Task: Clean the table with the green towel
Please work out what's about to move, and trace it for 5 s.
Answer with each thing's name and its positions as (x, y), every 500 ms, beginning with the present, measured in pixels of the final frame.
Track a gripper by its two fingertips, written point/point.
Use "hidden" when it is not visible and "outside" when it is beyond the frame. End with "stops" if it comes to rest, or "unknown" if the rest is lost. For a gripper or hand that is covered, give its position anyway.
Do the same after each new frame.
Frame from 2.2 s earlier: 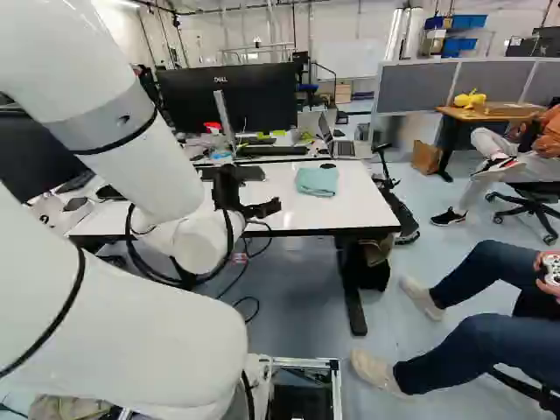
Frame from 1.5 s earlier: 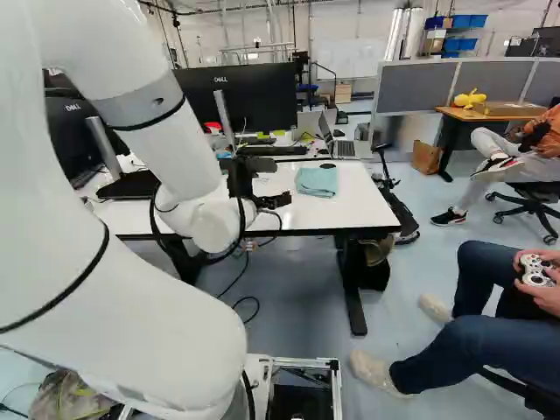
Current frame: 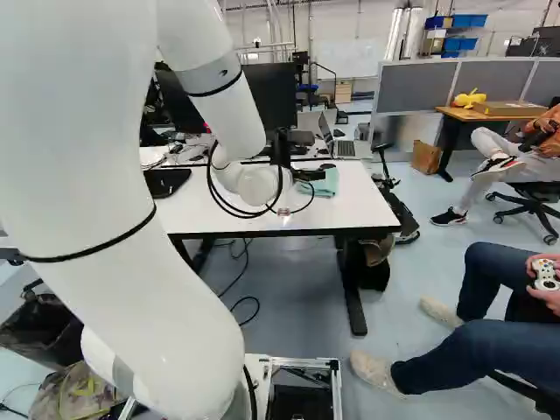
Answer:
green towel: (317, 181) (317, 181) (317, 181) (317, 181) (317, 181) (317, 181) (316, 181) (314, 179) (311, 177) (301, 174) (291, 171)
robot's right gripper: (289, 170)/(323, 173) (300, 167)/(334, 171) (307, 170)/(340, 174) (308, 172)/(339, 176) (309, 175)/(339, 179) (309, 177)/(338, 180) (314, 178)/(333, 180) (323, 179)/(325, 180) (320, 172)/(322, 173) (308, 163)/(311, 163) (296, 158)/(299, 158)

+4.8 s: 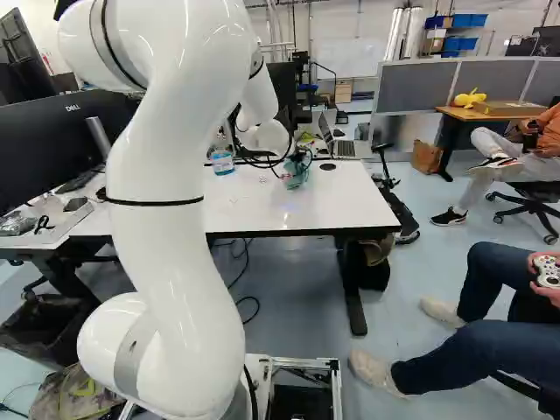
green towel: (296, 172) (285, 170) (274, 167) (263, 167) (256, 170) (257, 173) (258, 176) stops
robot's right gripper: (301, 160)/(303, 160) (289, 154)/(292, 154) (278, 154)/(281, 154) (267, 154)/(269, 154) (260, 157)/(262, 157) (261, 164)/(263, 164) (263, 172)/(266, 172) (264, 176)/(266, 175) (264, 181)/(266, 180) stops

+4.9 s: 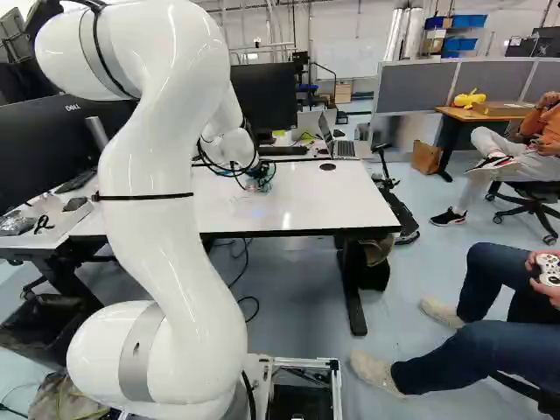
robot's right gripper: (264, 182)/(266, 182) (271, 183)/(273, 183) (279, 180)/(281, 180) (277, 176)/(279, 176) (269, 173)/(271, 173) (259, 174)/(261, 174) (254, 178)/(256, 178) (261, 181)/(263, 181) (271, 181)/(274, 181) (271, 177)/(273, 177) (261, 177)/(263, 177)

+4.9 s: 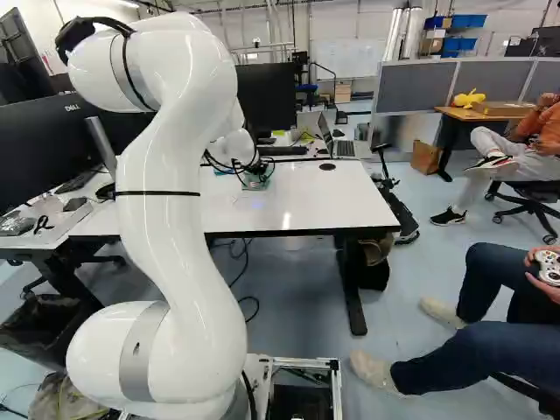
green towel: (255, 178) (247, 180) (245, 181) (252, 182) (257, 183) (256, 184) (253, 187) (250, 192) (248, 195) (245, 194) (235, 194)
robot's right gripper: (263, 177)/(265, 177) (253, 178)/(255, 178) (254, 181)/(256, 181) (264, 182)/(266, 182) (269, 181)/(271, 181) (268, 177)/(270, 177) (264, 181)/(266, 181) (259, 184)/(261, 184) (256, 185)/(259, 185) (252, 182)/(255, 181) (241, 182)/(244, 182)

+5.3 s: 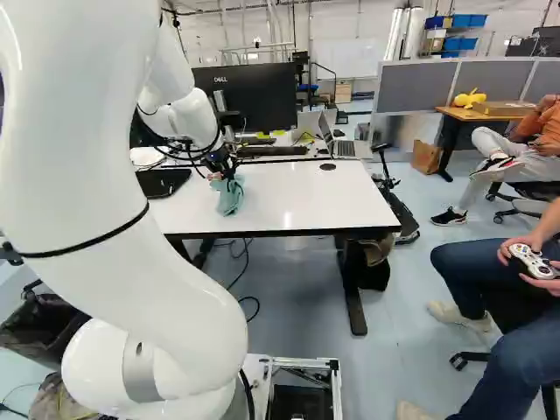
robot's right gripper: (233, 182)/(236, 182) (220, 185)/(222, 184) (225, 185)/(228, 185) (232, 186)/(235, 186) (234, 192)/(237, 192) (235, 196)/(237, 196) (235, 200)/(237, 200) (235, 201)/(237, 200) (235, 200)/(237, 200) (237, 194)/(240, 193) (247, 195)/(250, 195)

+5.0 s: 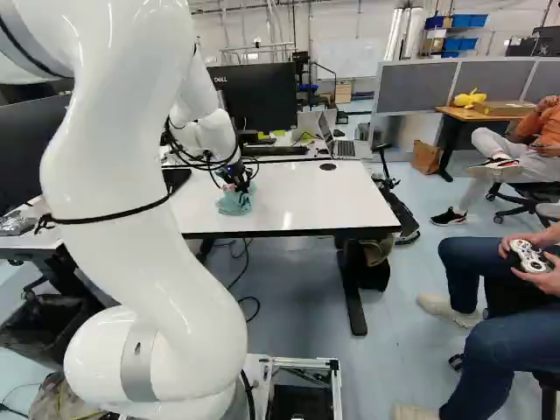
green towel: (236, 200) (235, 206) (227, 207) (226, 200) (232, 201) (238, 202) (234, 206) (224, 207) (224, 204) stops
robot's right gripper: (247, 195)/(250, 195) (246, 201)/(249, 201) (235, 202)/(237, 202) (235, 196)/(238, 196) (244, 193)/(247, 193) (251, 196)/(254, 196) (244, 202)/(247, 202) (233, 202)/(236, 202) (232, 196)/(234, 196) (229, 192)/(232, 192) (227, 190)/(230, 190)

